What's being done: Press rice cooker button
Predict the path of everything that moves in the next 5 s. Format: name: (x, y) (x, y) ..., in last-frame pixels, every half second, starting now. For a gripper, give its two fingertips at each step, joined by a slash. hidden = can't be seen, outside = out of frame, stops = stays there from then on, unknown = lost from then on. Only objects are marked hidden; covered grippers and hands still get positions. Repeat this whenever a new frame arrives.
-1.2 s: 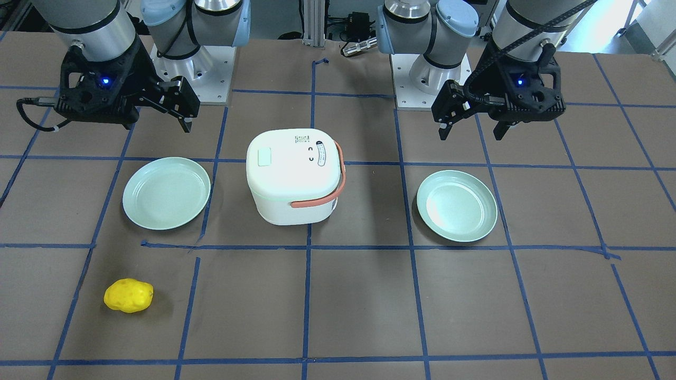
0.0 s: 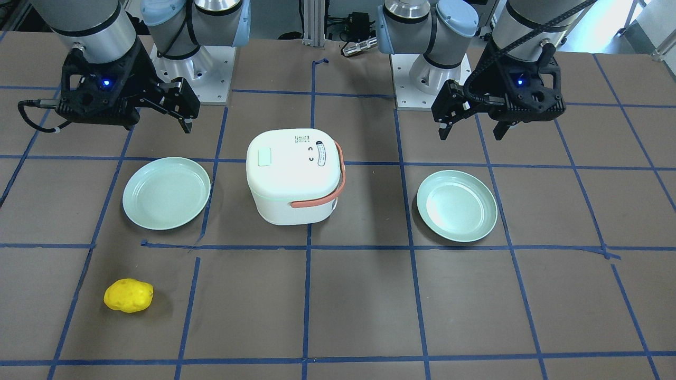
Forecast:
robot's right gripper: (187, 129)/(133, 126) (188, 125)/(135, 121) (188, 129)/(136, 125) (198, 134)/(178, 132) (220, 139)/(220, 139) (244, 154)/(244, 154) (258, 159)/(258, 159) stops

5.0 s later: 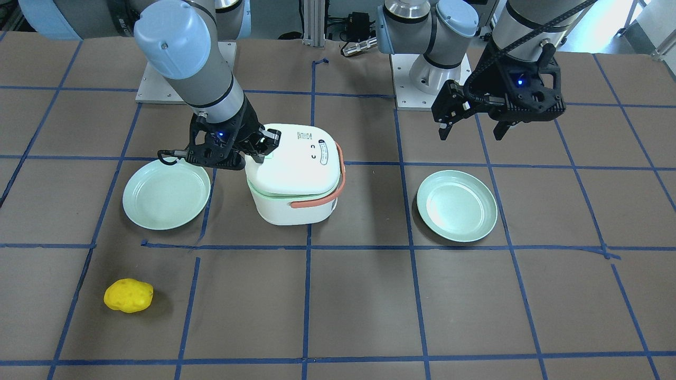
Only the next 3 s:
white rice cooker lid: (295, 159) (322, 139) (333, 131) stops
robot's right gripper: (259, 160)/(259, 160) (269, 163)/(240, 153) (266, 157)/(221, 144) (233, 152)/(182, 142) (180, 135)/(126, 129) (171, 128)/(117, 122) (171, 128)/(117, 123)

